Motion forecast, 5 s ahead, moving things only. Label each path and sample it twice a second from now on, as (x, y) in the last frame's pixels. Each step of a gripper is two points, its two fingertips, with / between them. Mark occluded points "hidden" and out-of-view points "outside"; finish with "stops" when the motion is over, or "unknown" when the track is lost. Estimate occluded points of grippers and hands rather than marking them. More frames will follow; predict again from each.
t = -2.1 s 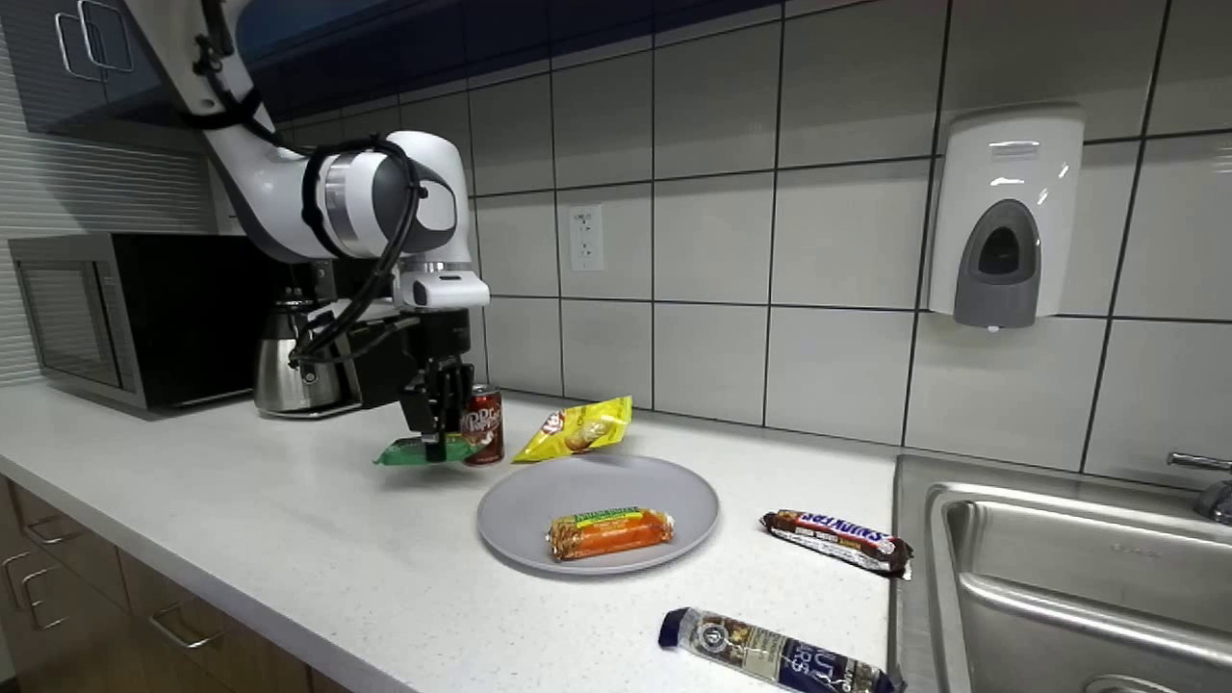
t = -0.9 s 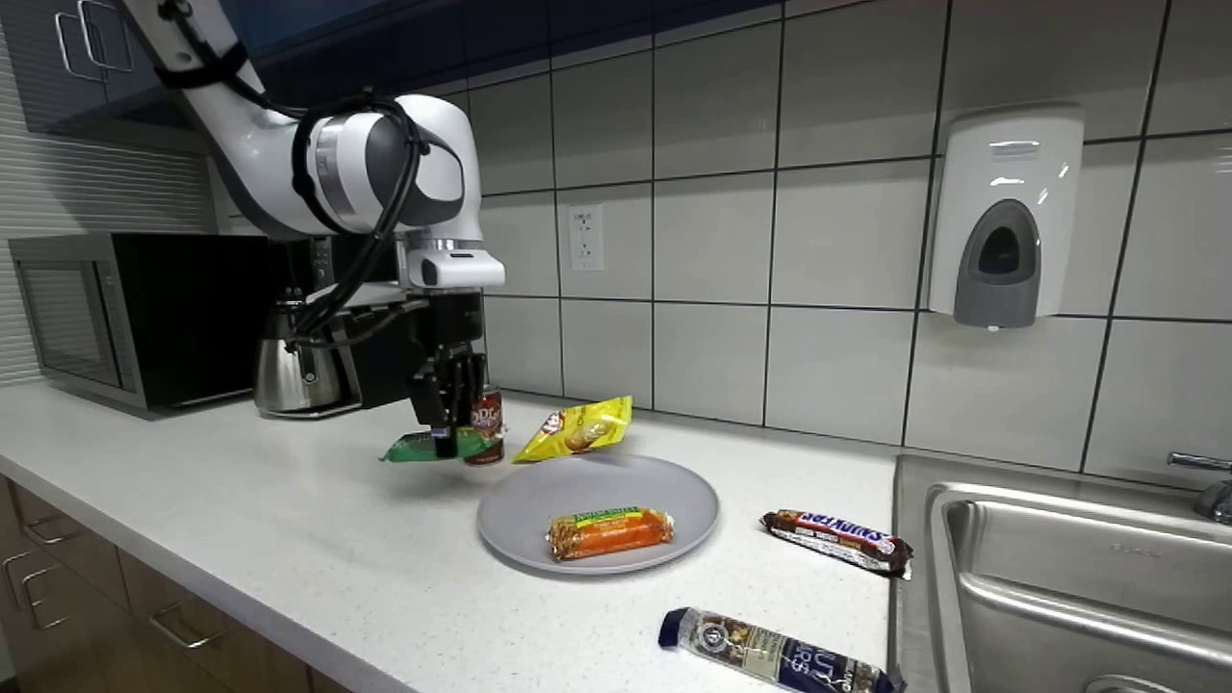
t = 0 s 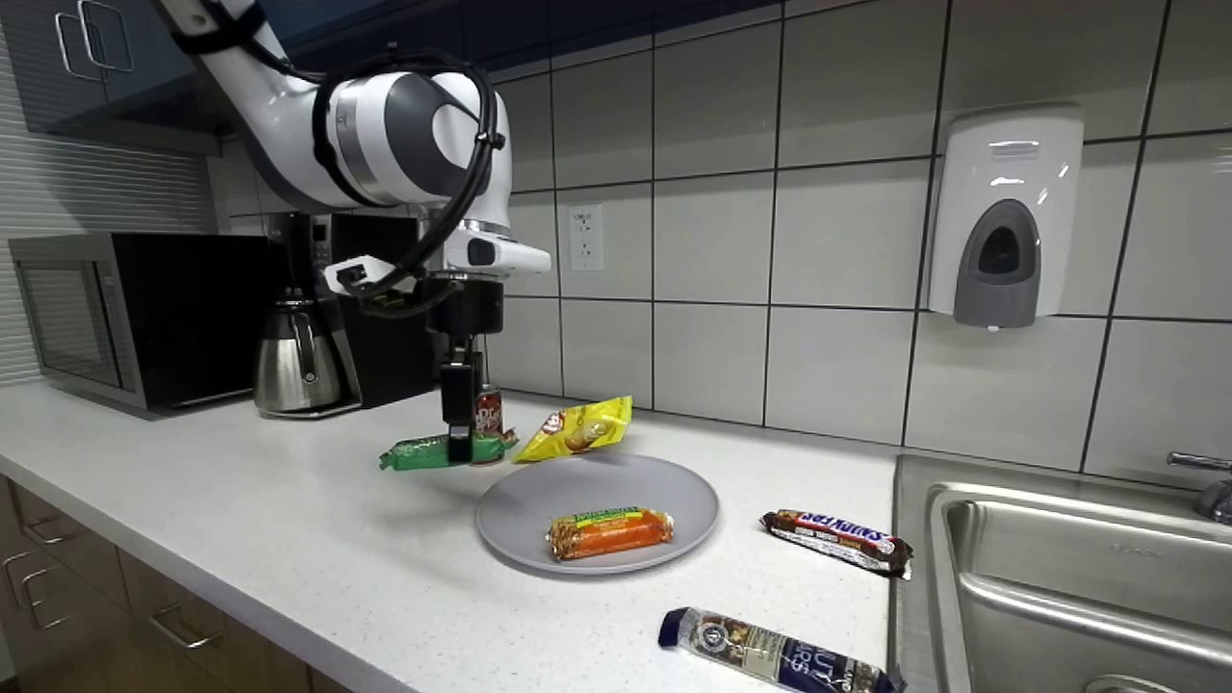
green granola bar: (447, 452) (447, 456) (465, 458) (485, 463) (504, 472) (515, 479) (519, 496) stops
gripper: (462, 459)/(464, 450) (464, 464)/(461, 456) (485, 463)/(475, 456) (511, 469)/(495, 462) (530, 479)/(510, 474) (537, 486)/(516, 480) (537, 491)/(516, 485) (551, 483)/(507, 473) (560, 459)/(512, 449) (580, 437)/(533, 428) (622, 437)/(575, 426)

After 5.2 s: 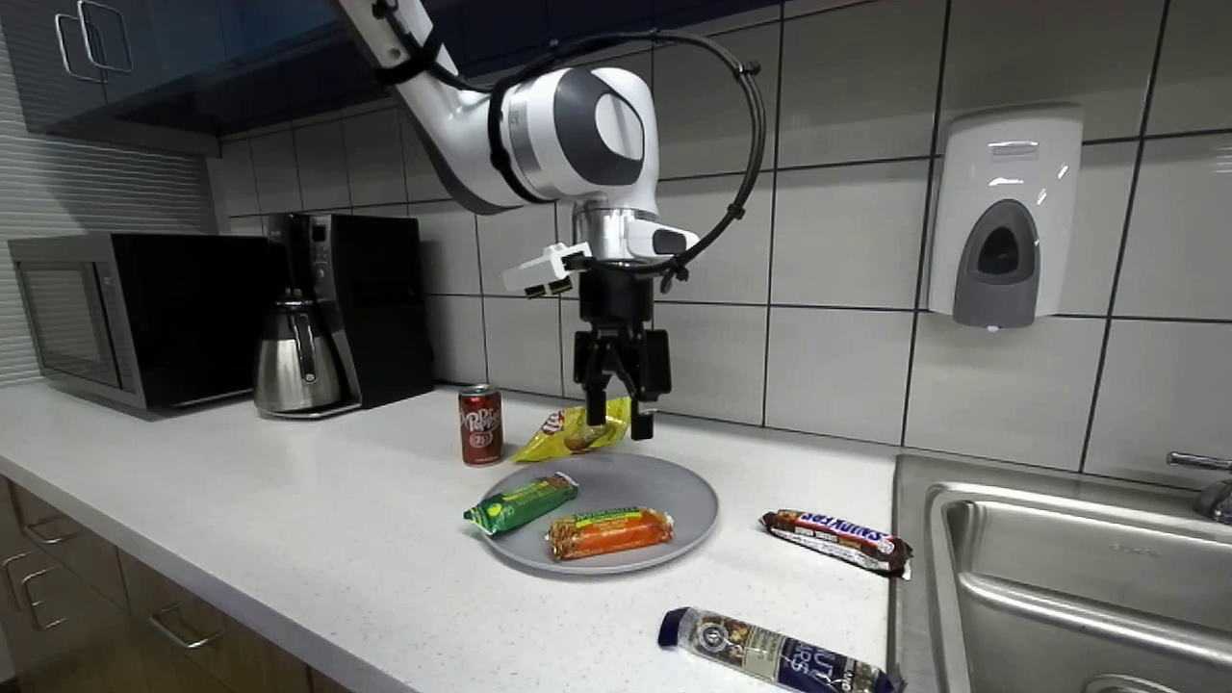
gripper: (643, 439)/(596, 427) (692, 438)/(647, 423) (731, 445)/(689, 427) (754, 453)/(723, 431) (778, 475)/(759, 447) (808, 499)/(796, 468) (816, 525)/(813, 492) (825, 548)/(827, 513) (829, 556)/(831, 531) (830, 550)/(831, 544) (829, 546)/(830, 539)

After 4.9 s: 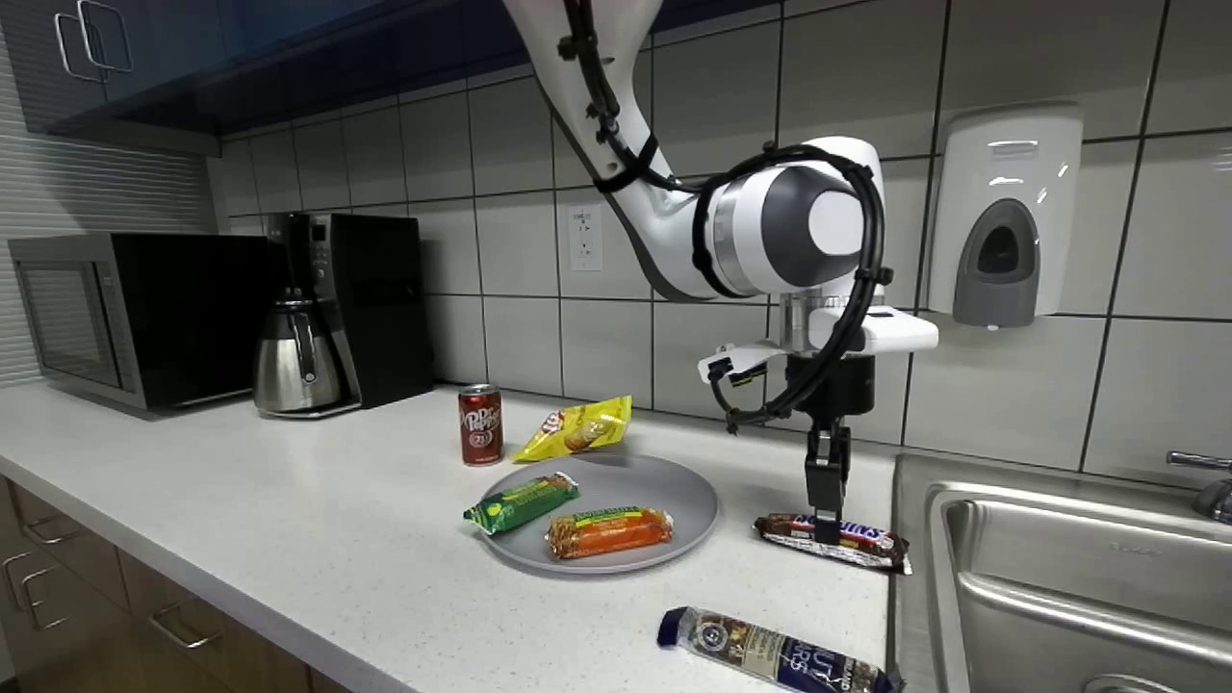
Snickers bar: (834, 541) (808, 514) (768, 488) (723, 472) (684, 464) (660, 466) (635, 468) (633, 473) stops
gripper: (830, 548)/(831, 541) (808, 520)/(808, 514) (766, 491)/(767, 486) (720, 477)/(722, 472) (683, 469)/(684, 465) (655, 468)/(656, 464) (634, 472)/(635, 468) (632, 475)/(634, 469) (632, 473)/(637, 454) (655, 463)/(662, 441) (688, 464)/(697, 440)

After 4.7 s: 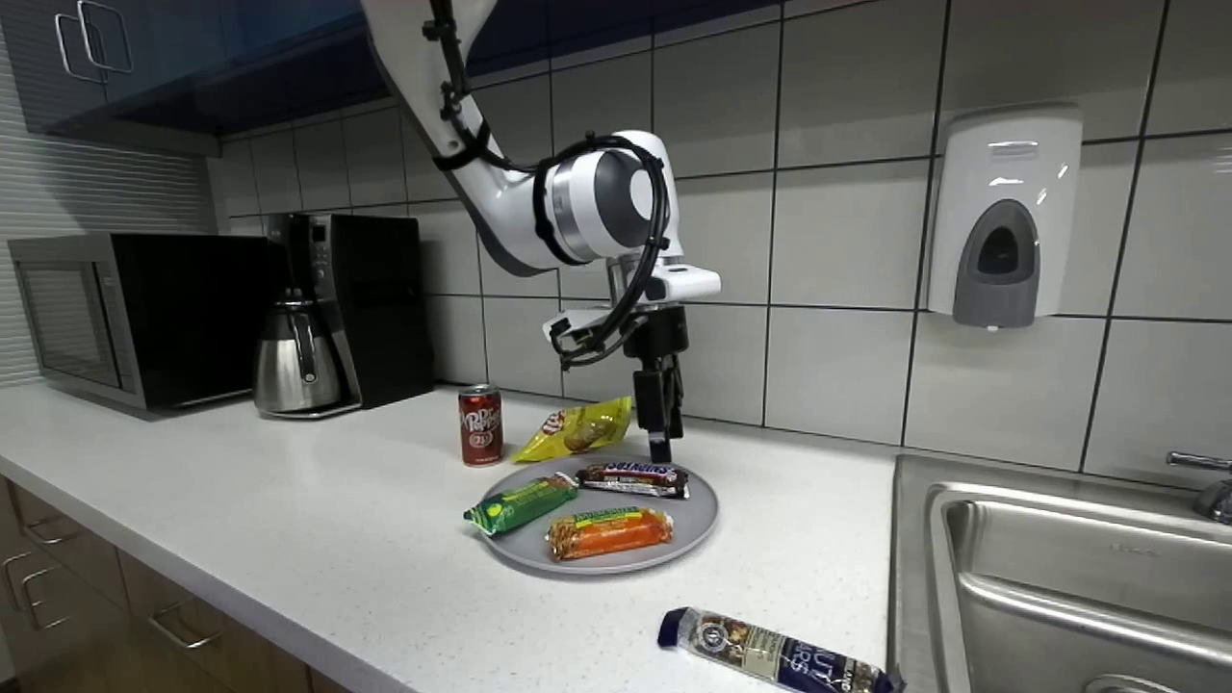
gripper: (666, 463)/(673, 441) (697, 464)/(707, 440) (714, 487)/(729, 456) (721, 516)/(742, 479) (728, 561)/(755, 515) (744, 599)/(775, 547) (755, 641)/(788, 582) (760, 665)/(795, 603) (756, 673)/(790, 607) (753, 683)/(786, 613) (760, 686)/(784, 633)

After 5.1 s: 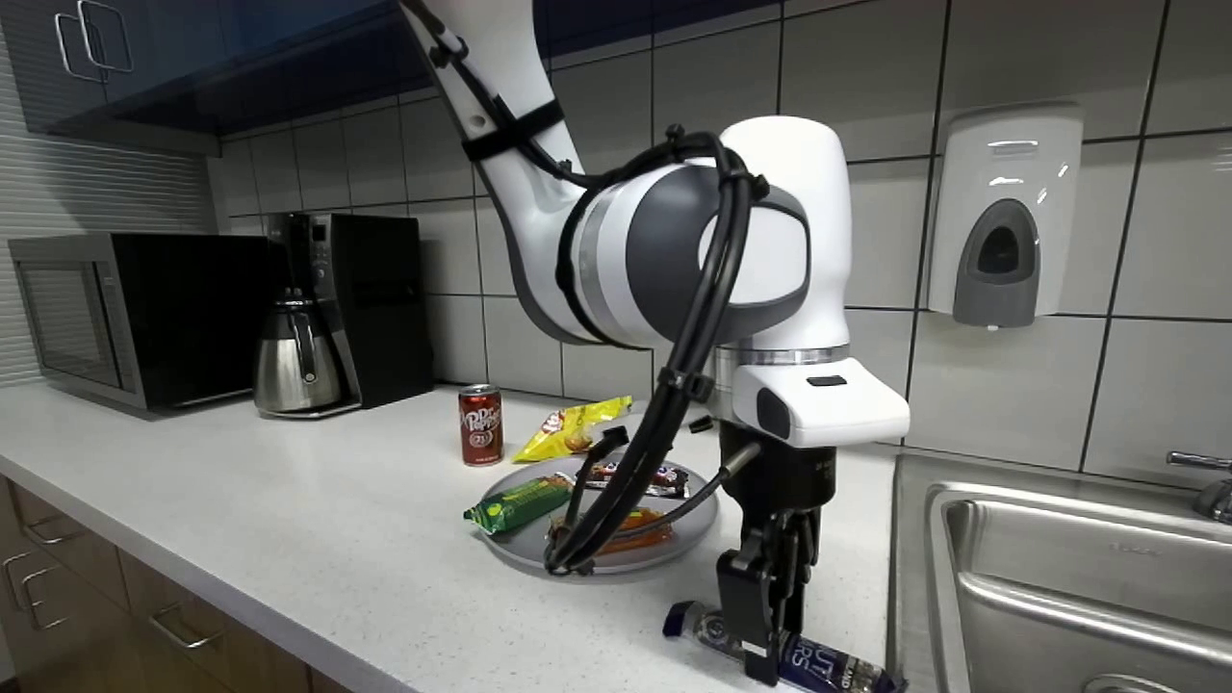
nut bar in blue and clear wrapper: (783, 654) (788, 645) (782, 613) (766, 566) (747, 517) (716, 497) (682, 482) (660, 476) (650, 481) (640, 493) (635, 506)
gripper: (764, 682)/(785, 635) (774, 665)/(784, 640) (773, 638)/(782, 614) (766, 582)/(772, 561) (744, 535)/(748, 517) (714, 505)/(716, 489) (684, 489)/(686, 475) (665, 495)/(667, 482) (652, 499)/(653, 486) (647, 505)/(649, 489) (649, 500)/(652, 467)

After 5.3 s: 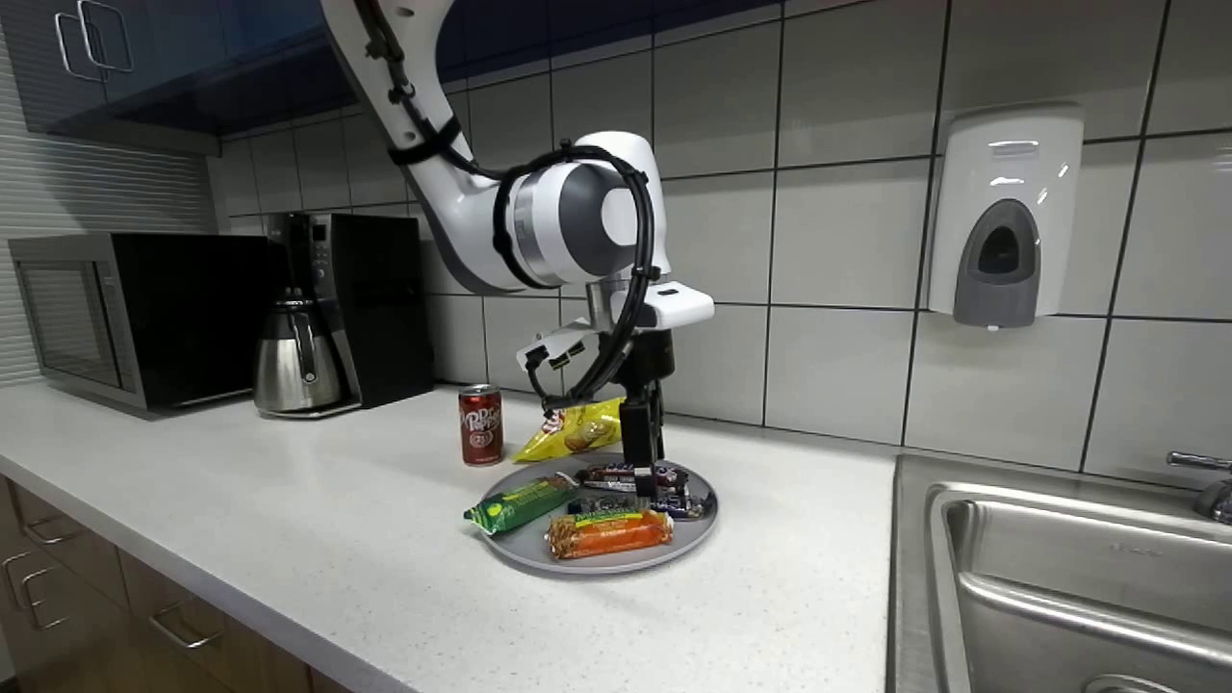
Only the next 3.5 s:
gripper: (650, 496)/(653, 462) (647, 488)/(646, 455) (630, 468)/(620, 438) (614, 448)/(595, 421) (594, 435)/(564, 411) (569, 419)/(527, 400) (542, 404)/(490, 389) (500, 392)/(444, 378)

